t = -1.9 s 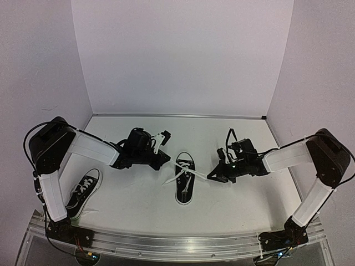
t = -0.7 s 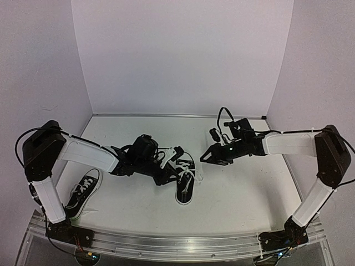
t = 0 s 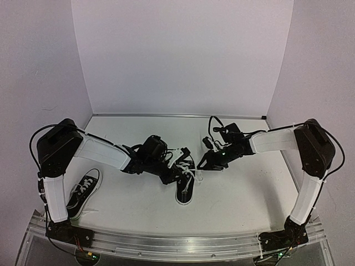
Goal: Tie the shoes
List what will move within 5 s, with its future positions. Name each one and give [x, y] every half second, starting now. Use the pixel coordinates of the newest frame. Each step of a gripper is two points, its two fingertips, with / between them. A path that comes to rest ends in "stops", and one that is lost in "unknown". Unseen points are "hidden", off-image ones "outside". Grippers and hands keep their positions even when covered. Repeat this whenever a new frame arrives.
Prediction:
left gripper: [184, 174]/[183, 177] [182, 174]/[181, 176] [182, 174]/[181, 176] [182, 174]/[181, 176] [182, 174]/[181, 176] [182, 174]/[181, 176] [182, 173]/[181, 175] [181, 172]/[180, 174] [180, 169]/[179, 171] [173, 164]/[171, 166] [166, 163]/[164, 165]

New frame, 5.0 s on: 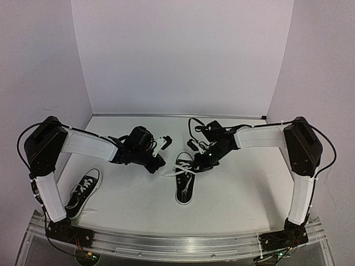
left gripper: [166, 162]/[165, 165] [162, 176]/[161, 178] [170, 178]/[171, 181] [176, 177]/[176, 180] [174, 178]/[173, 180] [180, 181]/[179, 183] [192, 183]/[191, 185] [202, 189]/[201, 192] [194, 178]/[193, 181] [180, 172]/[178, 175] [182, 174]/[180, 176]

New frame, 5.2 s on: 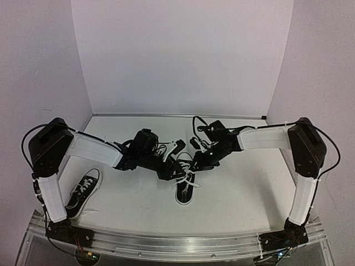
left gripper: [186, 173]/[185, 176] [185, 174]/[184, 176] [182, 175]/[181, 177] [178, 177]/[177, 178] [173, 174]/[172, 176] [171, 172]/[170, 174] [169, 172]/[168, 174] [167, 172]/[166, 173] [166, 169]/[164, 171] [167, 163]/[166, 165] [165, 161]/[163, 164]
right gripper: [189, 169]/[191, 171] [191, 170]/[192, 172] [194, 172]/[195, 173] [198, 173]/[199, 175] [202, 174]/[203, 176] [205, 173]/[207, 175] [209, 174]/[210, 176] [208, 174]/[209, 176] [204, 172]/[205, 174] [199, 164]/[200, 167] [203, 161]/[204, 164]

